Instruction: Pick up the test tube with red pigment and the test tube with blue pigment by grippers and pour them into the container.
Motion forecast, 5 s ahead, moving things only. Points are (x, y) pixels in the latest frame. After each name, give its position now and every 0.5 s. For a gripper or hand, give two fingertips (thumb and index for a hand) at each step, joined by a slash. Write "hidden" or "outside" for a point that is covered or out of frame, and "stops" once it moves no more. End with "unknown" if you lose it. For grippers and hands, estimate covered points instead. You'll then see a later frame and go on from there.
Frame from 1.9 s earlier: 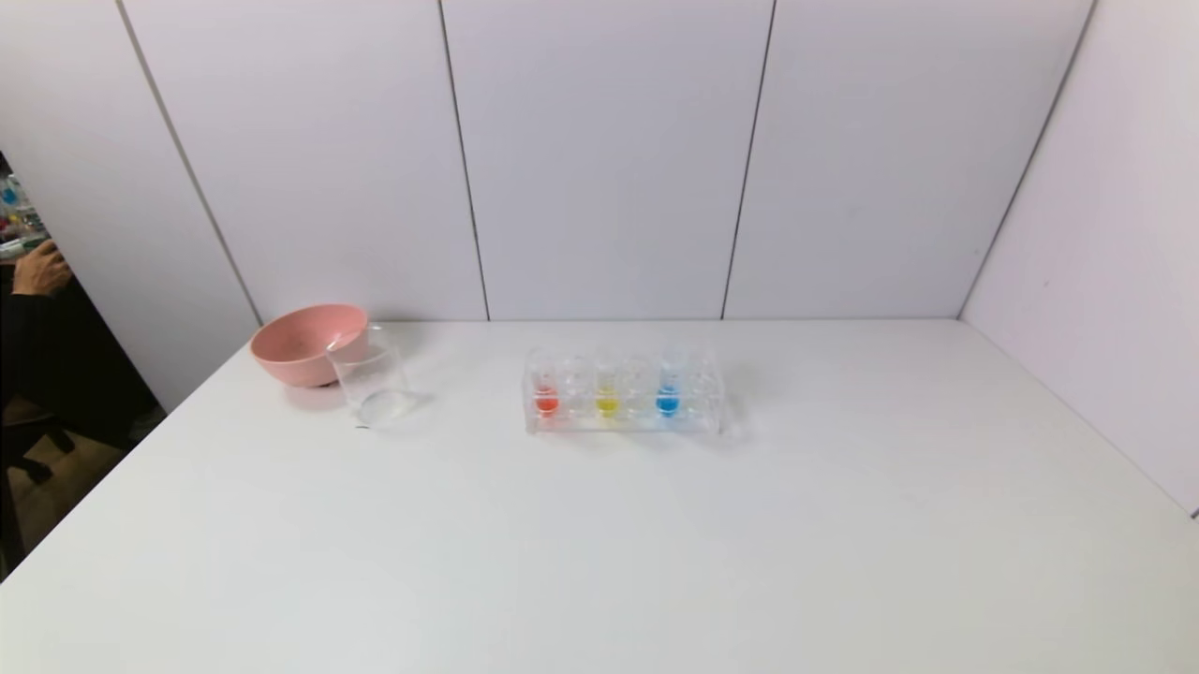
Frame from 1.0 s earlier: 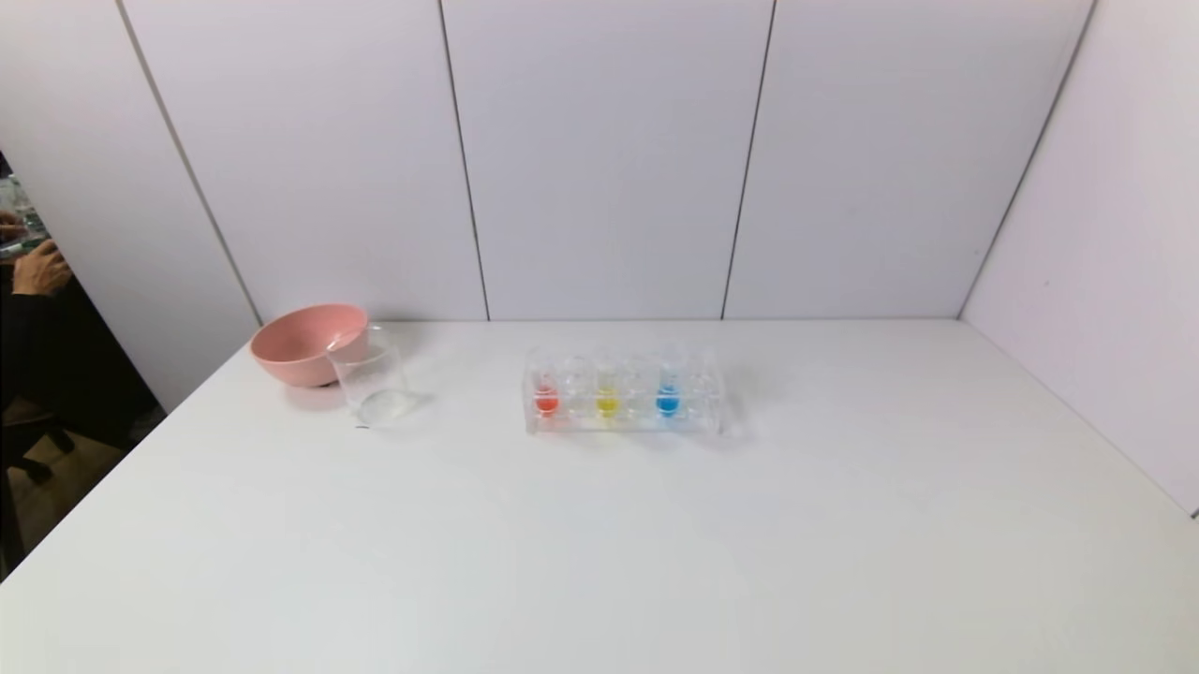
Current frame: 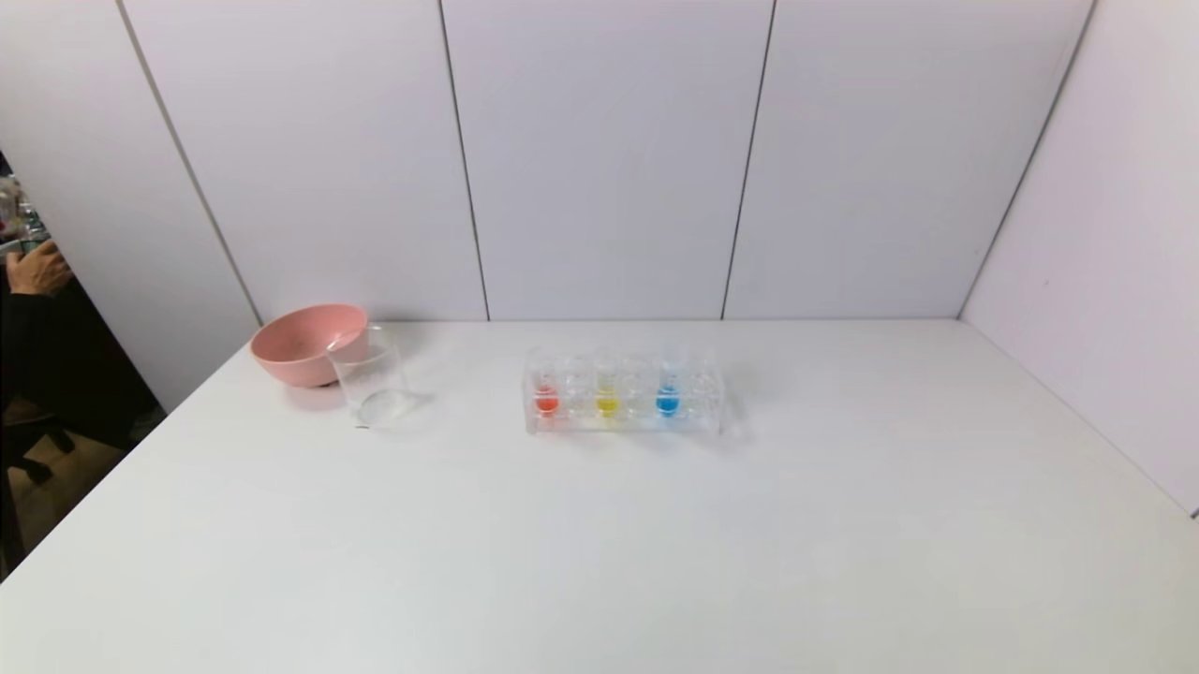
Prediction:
robot's left gripper: outside outside (51, 242)/(175, 255) (241, 216)/(328, 217) (357, 237)/(419, 249) (416, 271)/(453, 299) (468, 294)/(494, 333) (506, 318)/(527, 367) (523, 338)/(543, 387) (538, 348)/(558, 395) (546, 352)/(565, 397)

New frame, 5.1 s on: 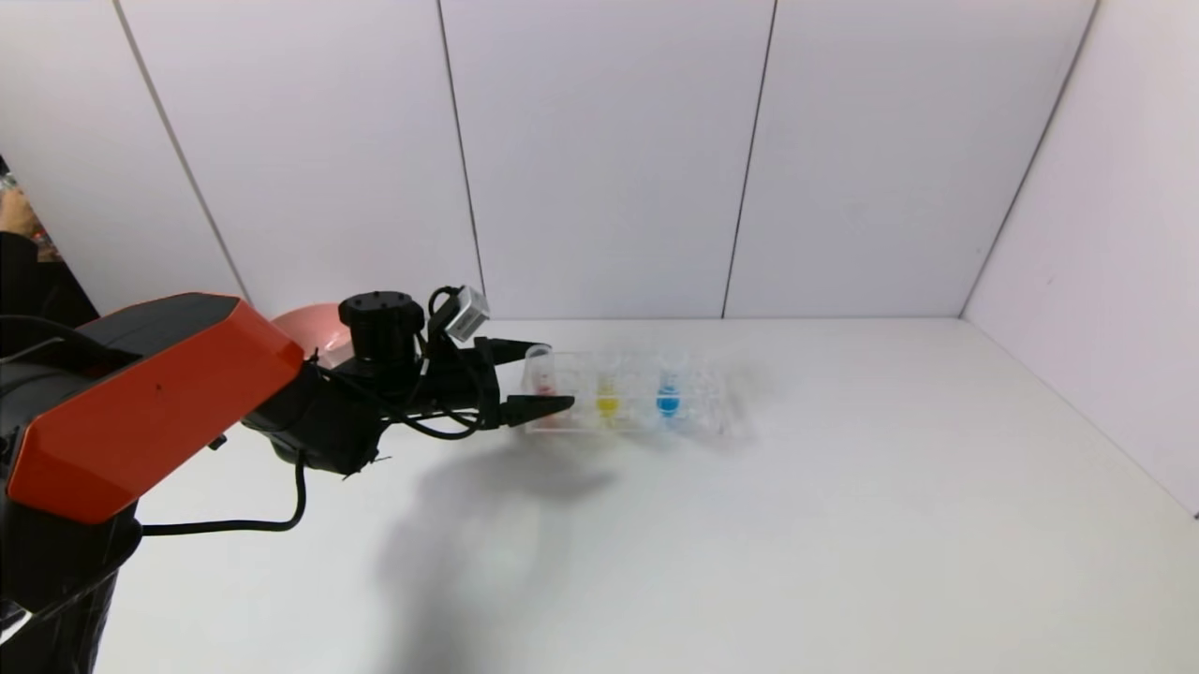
test tube with red pigment: (543, 386) (543, 384) (543, 384) (542, 372) (537, 340) (514, 295) (463, 258) (413, 243) (338, 227) (266, 217) (246, 228)
robot's left gripper: (547, 353)/(567, 397) (558, 367)/(565, 382) (560, 369)/(565, 380) (558, 353)/(563, 364) (553, 318)/(559, 329) (530, 270)/(538, 280) (464, 235)/(481, 240) (421, 218)/(442, 219) (328, 195)/(350, 194) (255, 191)/(279, 189) (241, 207)/(265, 205)

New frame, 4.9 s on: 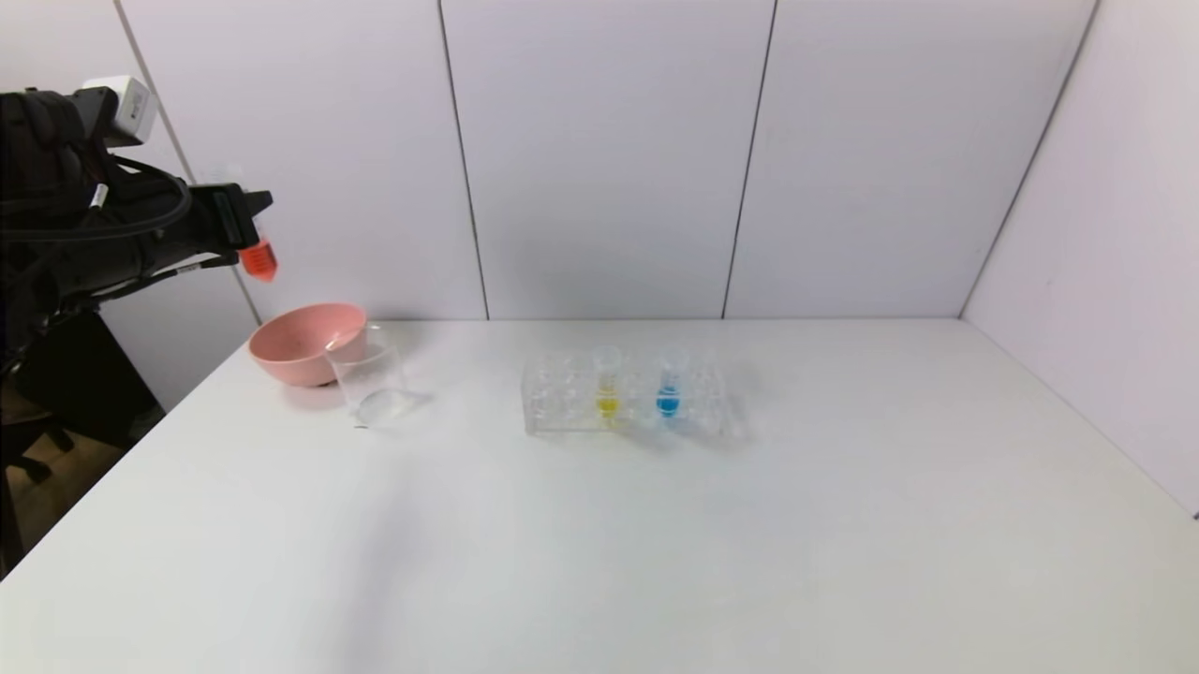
test tube with red pigment: (244, 225) (252, 237) (255, 239) (252, 240) (243, 249) (234, 262) (229, 273) (226, 283) (223, 293) (240, 296) (260, 299)
robot's left gripper: (238, 201)/(262, 200) (249, 214)/(272, 212) (250, 216)/(273, 215) (249, 220)/(272, 220) (242, 226)/(265, 227) (232, 238)/(254, 242) (230, 257)/(249, 267) (234, 272)/(248, 288) (242, 278)/(252, 296) (272, 285)/(277, 304) (286, 291)/(287, 312)

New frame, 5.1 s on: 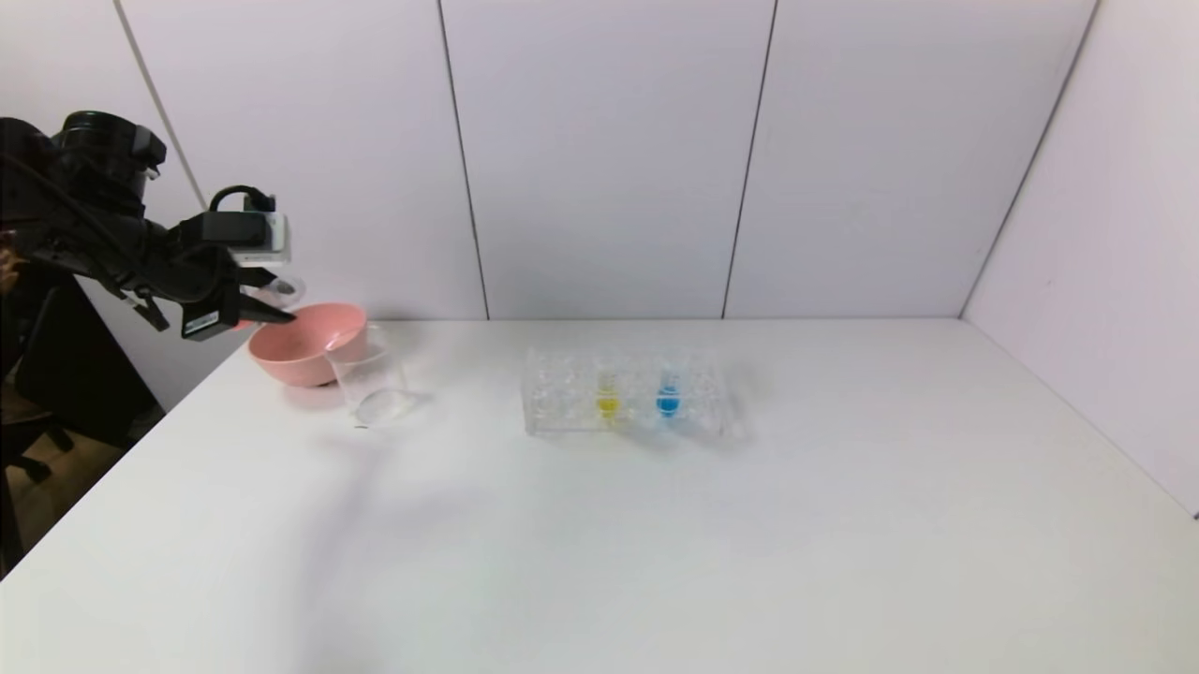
test tube with red pigment: (262, 300) (270, 302) (277, 302) (276, 300) (277, 302) (278, 304) (279, 306) stops
robot's left gripper: (286, 294)/(286, 314) (293, 303)/(292, 322) (303, 303)/(302, 323) (299, 303)/(298, 323) (298, 307)/(295, 326) (301, 310)/(298, 330) stops

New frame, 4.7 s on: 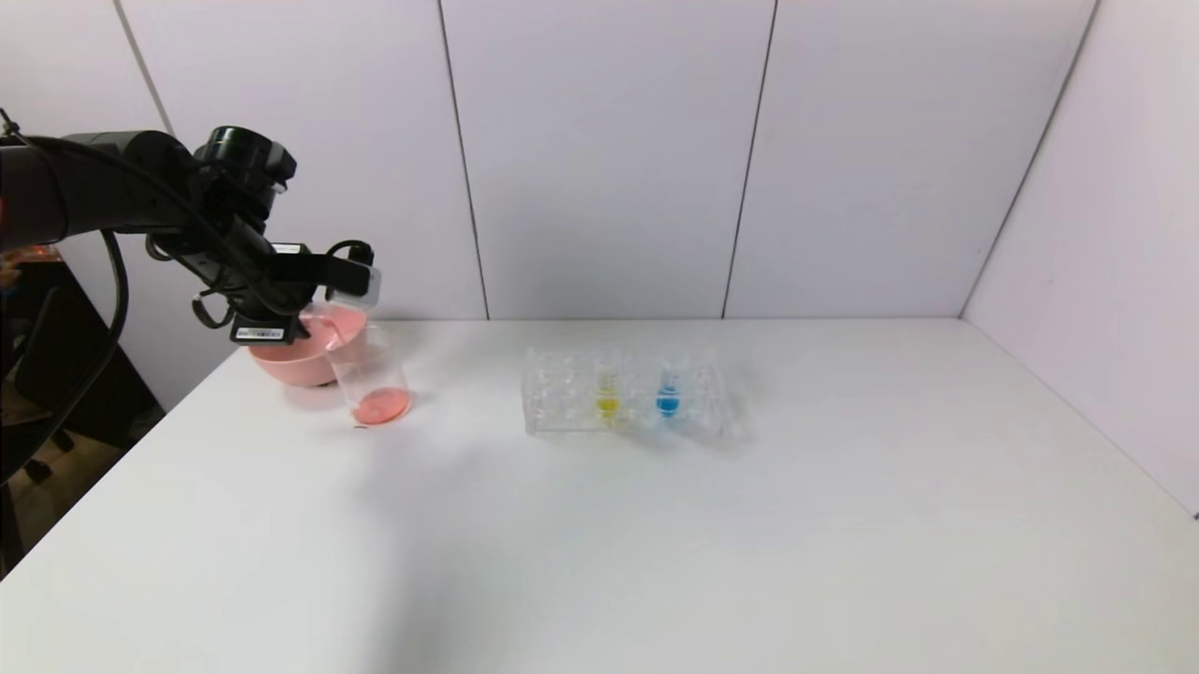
test tube with red pigment: (283, 311) (284, 312) (285, 313) (285, 314) (283, 316) (278, 319) (281, 317) (289, 313) (287, 301) (285, 255) (288, 231)
robot's left gripper: (307, 311)/(304, 330) (306, 315)/(303, 335) (309, 315)/(306, 334) (311, 316)/(307, 336) (311, 316)/(307, 336) (302, 318)/(297, 338) (302, 318)/(296, 338) (305, 317)/(299, 336) (316, 296)/(320, 316) (305, 244)/(322, 257) (292, 164)/(314, 170)

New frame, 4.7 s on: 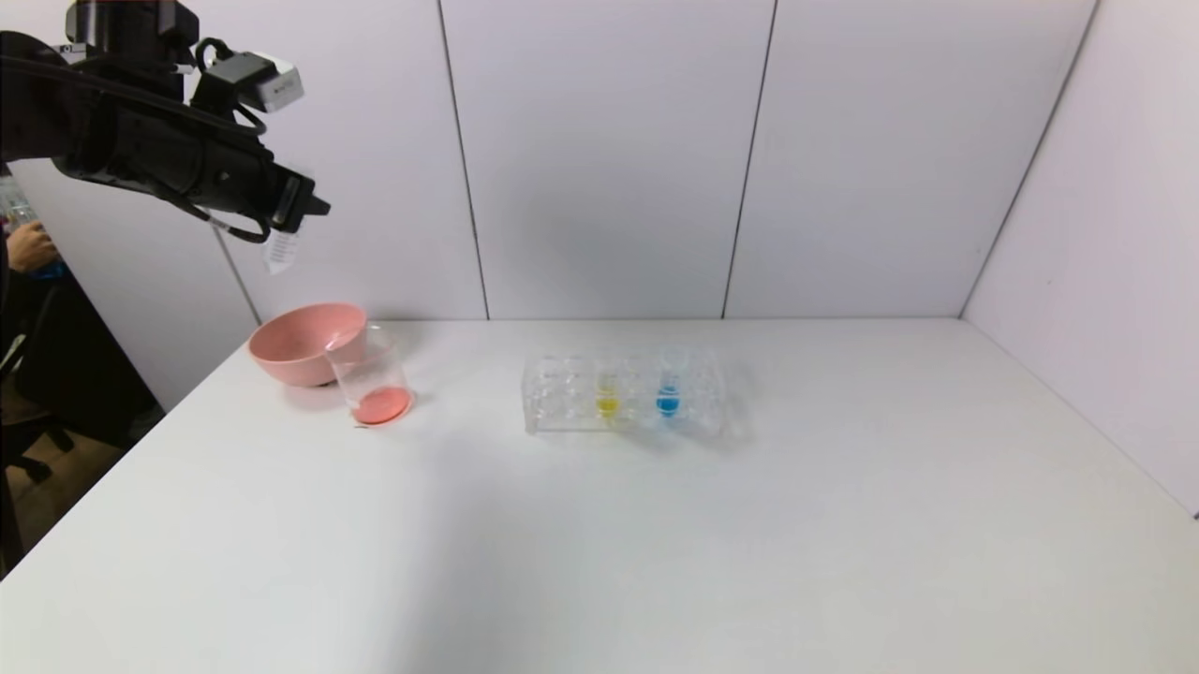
test tube with red pigment: (287, 225) (289, 237) (291, 250) (295, 276) (292, 303) (290, 308) (287, 315) (308, 336) (323, 338) (329, 337) (338, 337)
bystander's hand: (26, 228)/(41, 223) (31, 240)/(47, 236) (36, 252)/(54, 249) outside outside outside outside outside outside outside outside
robot's left gripper: (300, 198)/(320, 206) (289, 169)/(312, 174) (283, 212)/(305, 215) (301, 252)/(321, 253) (295, 282)/(315, 283) (292, 284)/(311, 285) (287, 293)/(307, 294) (265, 288)/(324, 289) (252, 267)/(328, 271) (241, 238)/(324, 244) (252, 220)/(343, 222)

